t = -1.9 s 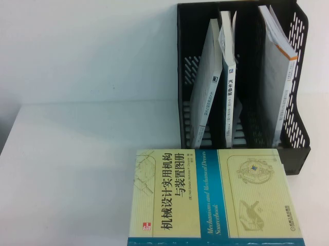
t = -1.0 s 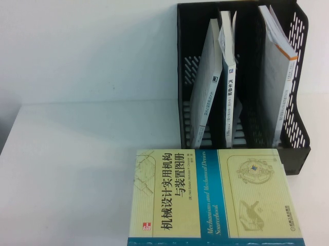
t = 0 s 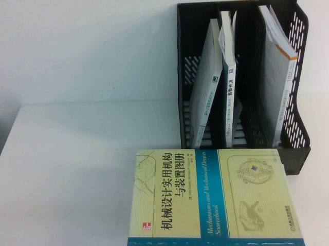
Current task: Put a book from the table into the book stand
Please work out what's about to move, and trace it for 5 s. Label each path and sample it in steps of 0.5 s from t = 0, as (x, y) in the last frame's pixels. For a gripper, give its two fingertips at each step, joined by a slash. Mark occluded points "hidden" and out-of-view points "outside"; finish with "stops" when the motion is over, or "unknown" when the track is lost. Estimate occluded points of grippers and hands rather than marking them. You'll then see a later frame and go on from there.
yellow and teal hardcover book: (212, 197) (212, 197) (212, 197) (212, 197) (212, 197) (208, 196) (208, 196) (204, 196) (197, 197) (195, 197) (192, 197)
robot's left gripper: outside outside (41, 195)/(41, 195) (112, 196)/(115, 193) (116, 205)/(130, 190) (115, 202)/(130, 188) (120, 201)/(133, 186) (122, 196)/(134, 180) (139, 182)/(150, 165) (119, 170)/(128, 149) (115, 187)/(126, 164)
robot's right gripper: outside outside outside (320, 211)/(320, 211) (300, 210)/(300, 210) (288, 200)/(288, 200) (287, 183)/(287, 183) (279, 191)/(279, 191) (272, 192)/(272, 192) (266, 192)/(266, 192) (266, 192)/(266, 192)

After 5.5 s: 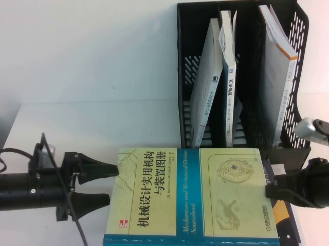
yellow and teal hardcover book: (190, 197) (190, 197) (190, 197) (189, 197) (169, 186) (149, 154) (122, 89) (111, 29) (120, 14) (148, 41) (165, 60)
dark paperback with white spine: (229, 79) (229, 79) (229, 79) (229, 79) (229, 79) (229, 79) (229, 79) (229, 79) (229, 79) (233, 79) (236, 78)
robot's left gripper: (125, 191)/(133, 166) (155, 200)/(166, 181) (162, 201)/(168, 190) (163, 194)/(168, 184) (140, 170)/(144, 164) (123, 141)/(129, 136) (94, 63)/(101, 56) outside outside outside (167, 11)/(178, 5)
robot's right gripper: (266, 192)/(266, 192) (260, 190)/(260, 190) (264, 194)/(264, 194) (307, 177)/(307, 177) (290, 165)/(290, 166) (280, 143)/(280, 143) (277, 142)/(277, 142) (275, 145)/(276, 145) (275, 143)/(275, 143) (273, 143)/(273, 143) (273, 144)/(273, 144)

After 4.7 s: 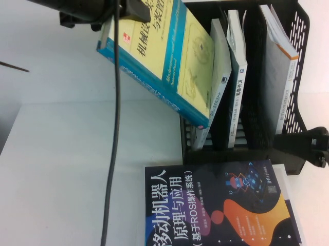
yellow and teal hardcover book: (163, 56) (166, 63) (165, 68) (160, 72) (164, 73) (172, 73) (172, 73) (172, 75) (175, 77) (179, 79) (199, 82)
black plastic book stand: (243, 86) (243, 86) (240, 86) (234, 87) stops
dark paperback with white spine: (235, 78) (237, 78) (231, 79) (222, 80) (221, 80) (223, 80) (223, 80) (223, 80) (224, 80) (224, 80) (235, 80)
robot's left gripper: outside (169, 13)/(179, 7) (164, 18)/(175, 12) (159, 19)/(170, 13) (180, 27)/(191, 23) (190, 28)/(201, 25) (191, 29)/(202, 26) (192, 37)/(203, 34) (191, 28)/(203, 25) (207, 44)/(220, 40) (252, 15)/outside
robot's right gripper: (273, 143)/(273, 143) (273, 144)/(273, 144) (272, 143)/(273, 143) (274, 135)/(274, 135) outside outside outside outside outside outside outside

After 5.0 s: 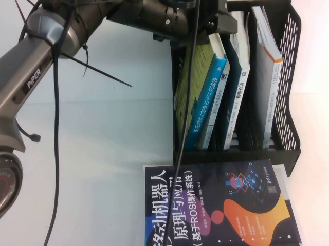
dark paperback with white spine: (235, 80) (242, 81) stops
robot's left gripper: (252, 15)/outside outside outside (128, 65)/(128, 65) (120, 42)/(120, 42) (112, 55)/(113, 55) outside outside outside outside outside

